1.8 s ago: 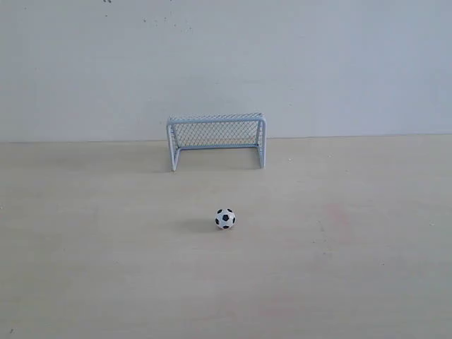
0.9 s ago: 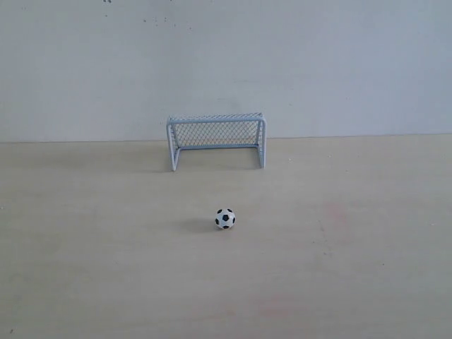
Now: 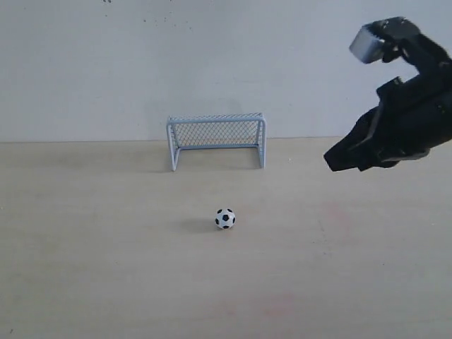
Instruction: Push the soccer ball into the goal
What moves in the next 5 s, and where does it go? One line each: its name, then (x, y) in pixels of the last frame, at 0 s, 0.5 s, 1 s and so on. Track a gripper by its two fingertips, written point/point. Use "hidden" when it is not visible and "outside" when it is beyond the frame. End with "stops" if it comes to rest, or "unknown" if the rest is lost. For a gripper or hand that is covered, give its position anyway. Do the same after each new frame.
small black and white soccer ball: (225, 219) (225, 219) (225, 219) (225, 219) (225, 219) (225, 219) hidden (212, 156) hidden (202, 153) (194, 150)
robot's right gripper: (329, 156)/(329, 156) (268, 202)/(268, 201) (247, 244)/(247, 244) (229, 234)/(229, 234) (225, 237)/(225, 237) (227, 244)/(227, 244) (220, 235)/(220, 235) (216, 158)/(216, 158) (247, 194)/(247, 194) (266, 212)/(266, 211) (278, 231)/(278, 231)

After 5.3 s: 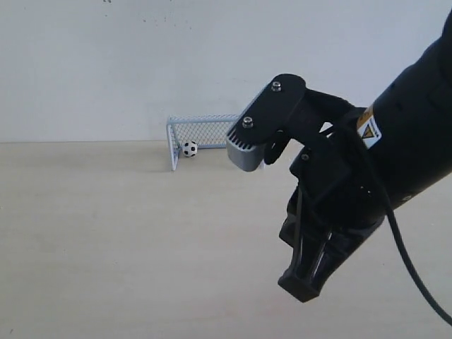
robot's right gripper: (288, 235)/(288, 235) (285, 231)/(285, 231) (288, 221)/(288, 221) outside outside outside outside outside stops

